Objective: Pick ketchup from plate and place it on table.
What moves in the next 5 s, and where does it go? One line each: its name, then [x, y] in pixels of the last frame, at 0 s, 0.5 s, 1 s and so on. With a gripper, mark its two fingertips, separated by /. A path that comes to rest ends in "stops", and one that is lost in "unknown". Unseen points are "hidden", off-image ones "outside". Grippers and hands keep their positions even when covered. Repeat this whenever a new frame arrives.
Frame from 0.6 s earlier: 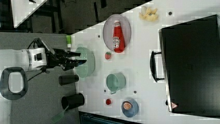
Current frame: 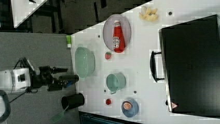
red ketchup bottle: [118, 38] [118, 38] [118, 38] [118, 38] [118, 38] [118, 37] [118, 35] [117, 34] [109, 39] [102, 43] [96, 48]
black robot gripper: [68, 70]/[75, 82] [85, 64]/[91, 72] [103, 57]/[107, 61] [113, 50]/[116, 52] [117, 43]/[121, 44] [121, 41]/[125, 42] [119, 40]/[124, 40] [117, 39]/[121, 40] [109, 45]/[113, 46] [101, 51]/[106, 52] [96, 58]/[101, 58]

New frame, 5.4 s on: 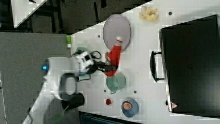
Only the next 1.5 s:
red ketchup bottle: [113, 59] [125, 65] [133, 69] [136, 70]
black robot gripper: [112, 68]/[117, 69] [124, 72]/[128, 73] [128, 72]/[132, 73] [125, 69]/[129, 69]

